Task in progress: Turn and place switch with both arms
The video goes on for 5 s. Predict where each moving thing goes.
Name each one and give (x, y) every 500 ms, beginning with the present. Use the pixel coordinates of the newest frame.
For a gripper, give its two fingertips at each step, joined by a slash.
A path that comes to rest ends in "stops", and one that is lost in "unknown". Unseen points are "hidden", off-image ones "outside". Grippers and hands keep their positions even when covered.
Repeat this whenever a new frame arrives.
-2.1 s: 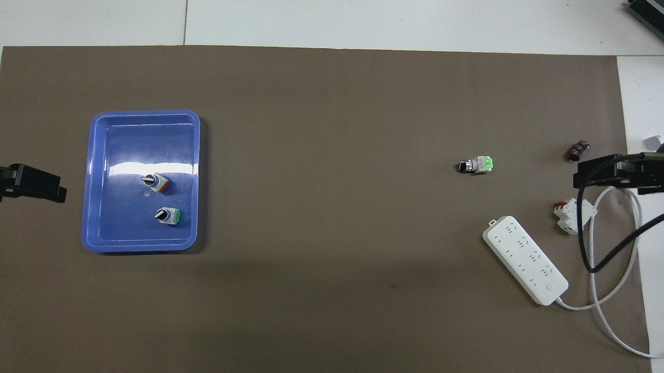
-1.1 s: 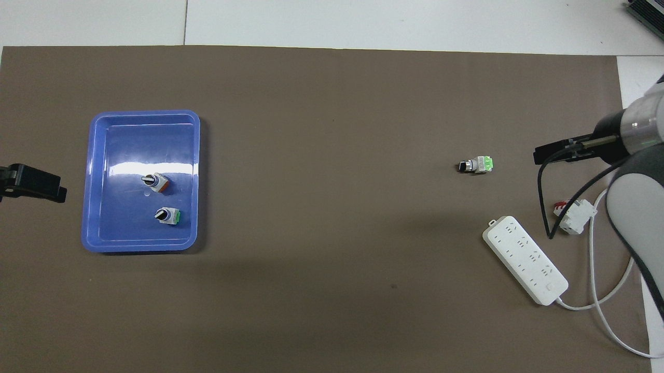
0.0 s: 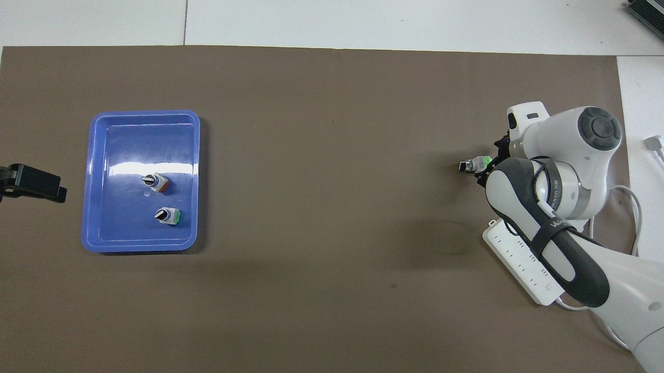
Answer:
rotary switch with black knob and green base: (475, 165) (476, 162) (441, 156) (401, 153) (360, 157) (328, 164) (312, 162) (299, 163) (282, 168) (271, 171) (272, 169)
robot's left gripper: (58, 195)/outside (58, 195)/outside (58, 195)/outside (58, 195)/outside (58, 195)/outside (58, 195)/outside (58, 195)/outside (79, 192)/(19, 192) (138, 173)/(84, 169) (194, 165)/(164, 164) (234, 172)/(217, 164)
robot's right gripper: (494, 146)/(477, 175) (484, 153)/(476, 171) (458, 151)/(454, 169) (398, 142)/(395, 163) (360, 150)/(357, 172) (328, 149)/(323, 173) (318, 148)/(313, 171) (307, 149)/(302, 173) (285, 155)/(279, 179) (279, 156)/(272, 180) (279, 156)/(272, 180)

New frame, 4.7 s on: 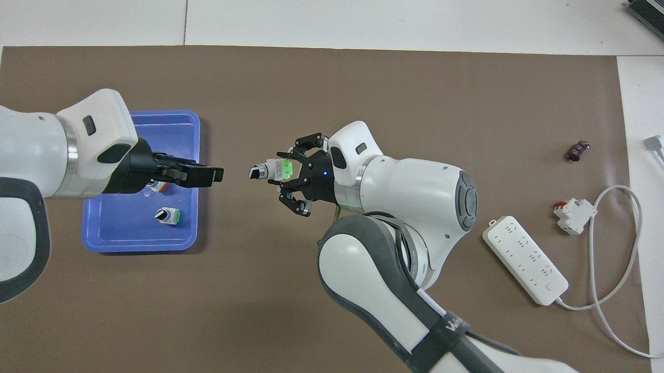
robot's left gripper: (218, 173)/(193, 165) (251, 172)/(239, 166) (255, 172)/(243, 167) (257, 170)/(247, 165) (255, 171)/(250, 169) (250, 173)/(247, 172) (250, 176)/(247, 177) (252, 178)/(249, 181) (253, 176)/(251, 180) (253, 174)/(252, 179) (253, 171)/(252, 176)

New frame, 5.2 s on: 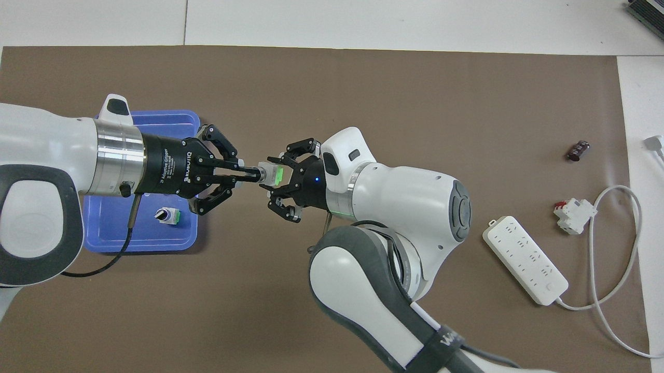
rotary switch with black knob and green base: (264, 174) (263, 174) (260, 173) (245, 171) (217, 171) (184, 179) (161, 188) (169, 187) stops
robot's left gripper: (253, 170)/(252, 176) (253, 170)/(252, 175) (251, 169)/(250, 175) (233, 163)/(232, 168) (211, 170)/(210, 175) (167, 178)/(164, 182) (150, 190)/(147, 192) (157, 187)/(154, 189) (170, 181)/(160, 182) (141, 149)/(98, 146) (92, 143)/(36, 134)
robot's right gripper: (270, 161)/(263, 184) (270, 161)/(263, 184) (279, 152)/(265, 185) (300, 131)/(279, 174) (389, 78)/(360, 117) (454, 66)/(418, 94) (491, 69)/(444, 87) (529, 94)/(478, 100) (560, 124)/(506, 125) (583, 140)/(528, 137) (601, 161)/(543, 158)

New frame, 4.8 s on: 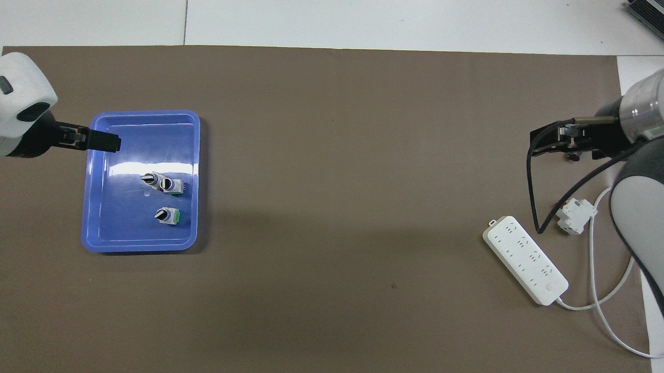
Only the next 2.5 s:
robot's left gripper: (114, 143)/(63, 135) (76, 143)/(17, 132) (78, 153)/(20, 143) (77, 164)/(19, 154) (75, 172)/(16, 163) (68, 181)/(8, 173)
robot's right gripper: (592, 152)/(535, 149) (621, 174)/(562, 170) stops

